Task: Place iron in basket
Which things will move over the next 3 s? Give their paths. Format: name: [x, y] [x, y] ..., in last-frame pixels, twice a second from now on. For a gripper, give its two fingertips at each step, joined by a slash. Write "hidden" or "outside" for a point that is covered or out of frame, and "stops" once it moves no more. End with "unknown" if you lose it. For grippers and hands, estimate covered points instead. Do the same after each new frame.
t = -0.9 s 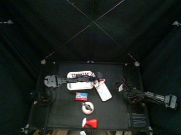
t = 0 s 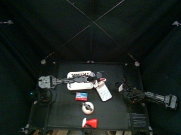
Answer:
red and white toy iron: [100, 82] [93, 81] [86, 79] [78, 78] [74, 80] stops
left gripper: [102, 80]/[101, 82] [95, 79]/[94, 81] [88, 77]/[87, 80] [81, 76]/[80, 79] [76, 79]/[76, 81] stops

